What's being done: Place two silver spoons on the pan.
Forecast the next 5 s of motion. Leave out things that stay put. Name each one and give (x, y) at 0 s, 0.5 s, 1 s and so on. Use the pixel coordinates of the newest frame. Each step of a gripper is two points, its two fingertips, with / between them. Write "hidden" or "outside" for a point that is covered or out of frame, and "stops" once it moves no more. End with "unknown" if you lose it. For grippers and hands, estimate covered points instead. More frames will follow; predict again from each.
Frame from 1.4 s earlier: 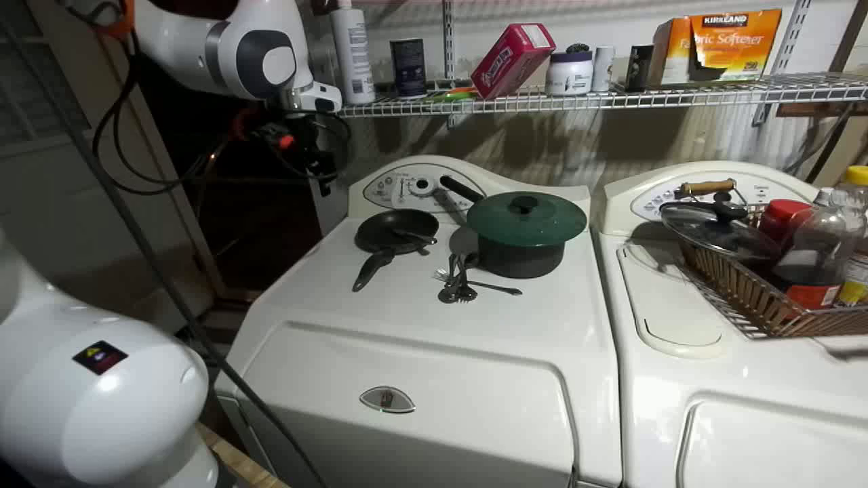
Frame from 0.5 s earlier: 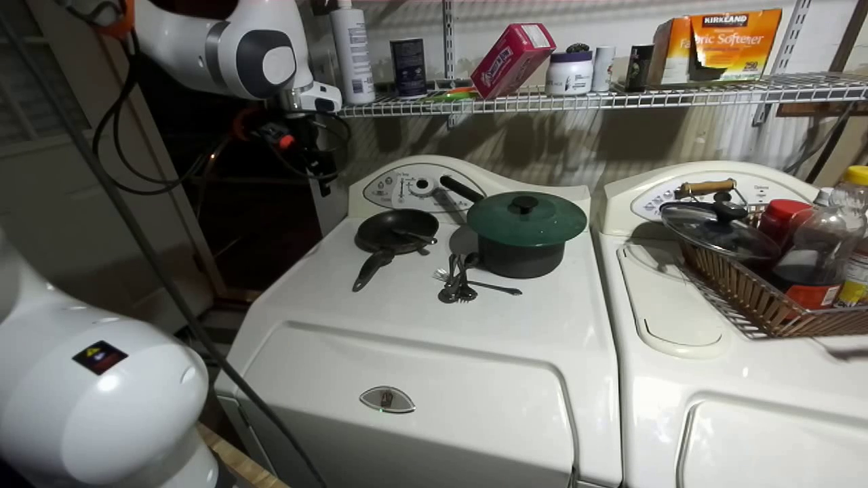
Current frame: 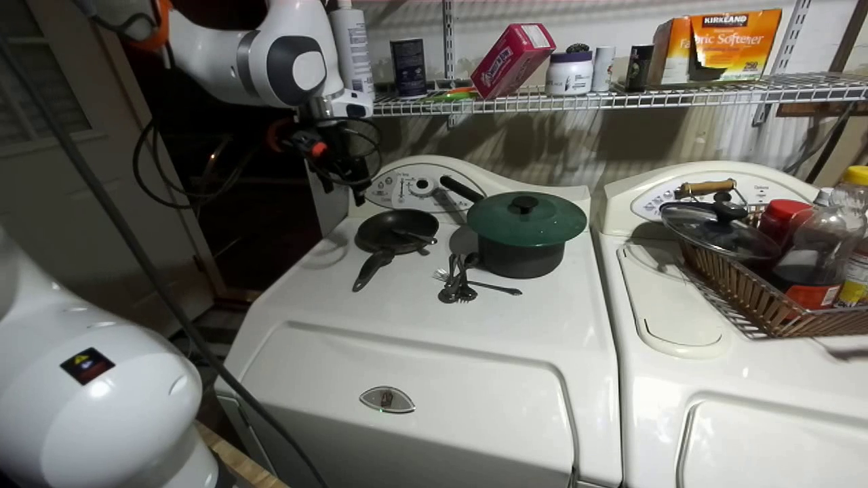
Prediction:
gripper: (360, 203)/(331, 192) (411, 223)/(380, 212) (446, 240)/(408, 230) (447, 242)/(408, 232) (462, 258)/(422, 246) (465, 269)/(442, 263) (466, 277)/(458, 275) stops

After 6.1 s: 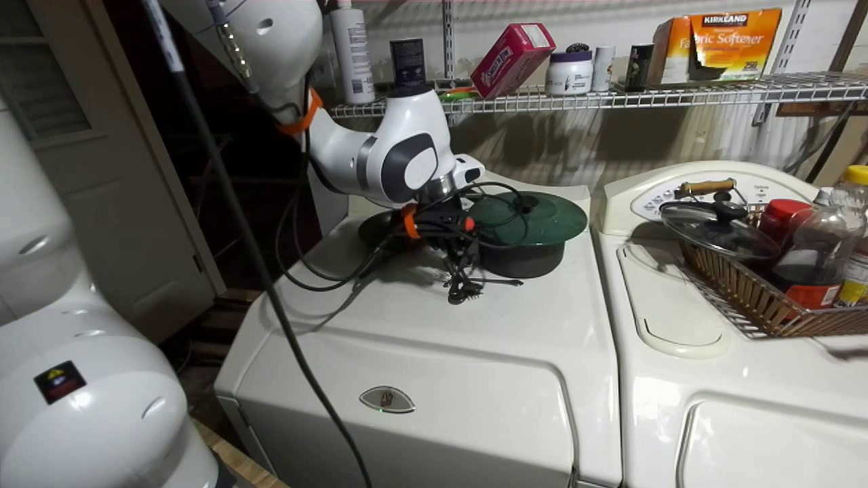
silver spoon: (458, 279) (458, 279) (458, 279) (458, 279) (458, 279) (458, 278) (454, 262) (442, 236) (404, 221) (394, 223) (394, 231)
gripper: (458, 261)/(454, 261) (457, 257)/(452, 257) (465, 262)/(448, 263) (461, 269)/(450, 269) (462, 270)/(455, 270) (458, 267)/(456, 267) (456, 252)/(454, 252) (445, 230)/(443, 230) (406, 214)/(404, 215) (385, 223)/(383, 223) (394, 231)/(392, 232)

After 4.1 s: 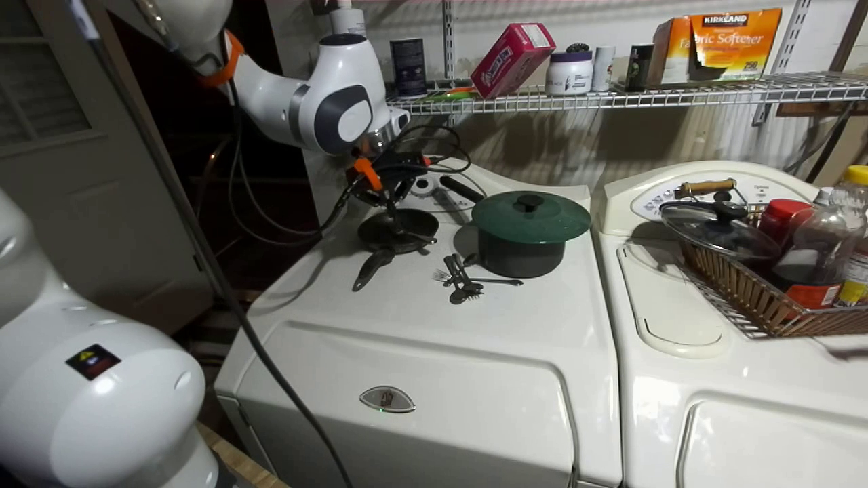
silver spoon: (393, 217) (394, 225) (394, 233) (395, 240) stops
gripper: (394, 214)/(392, 215) (388, 226)/(386, 226) (394, 233)/(392, 233) (394, 237)/(393, 238) (403, 234)/(391, 239) (413, 222)/(381, 230) (435, 212)/(397, 215) (447, 231)/(411, 225) (447, 236)/(412, 229) (468, 245)/(436, 238) (469, 261)/(456, 257)

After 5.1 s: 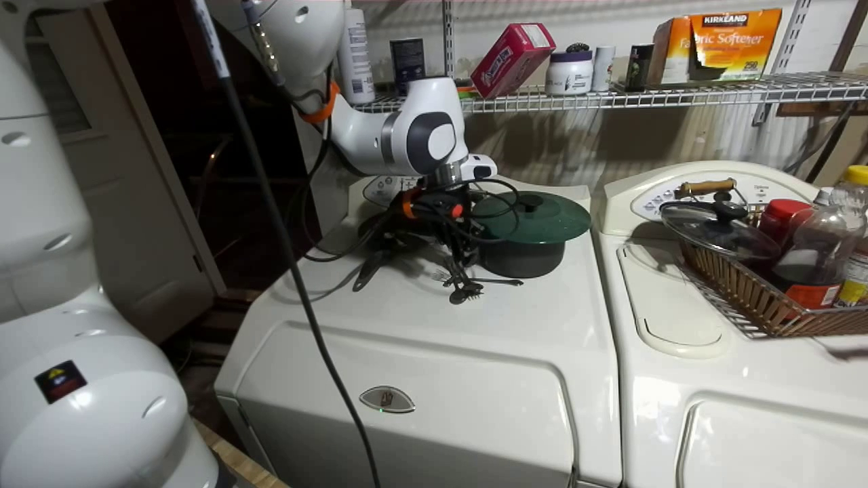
silver spoon: (457, 275) (457, 275) (456, 275) (455, 274) (454, 274) (450, 264) (431, 245) (409, 236) (393, 239) stops
gripper: (467, 264)/(458, 262) (467, 271)/(460, 269) (470, 269)/(456, 266) (466, 270)/(454, 266) (460, 268)/(458, 267) (459, 257)/(457, 257) (444, 233)/(442, 233) (409, 219)/(408, 219) (394, 226)/(392, 227) (402, 231)/(390, 235) (408, 211)/(377, 219)

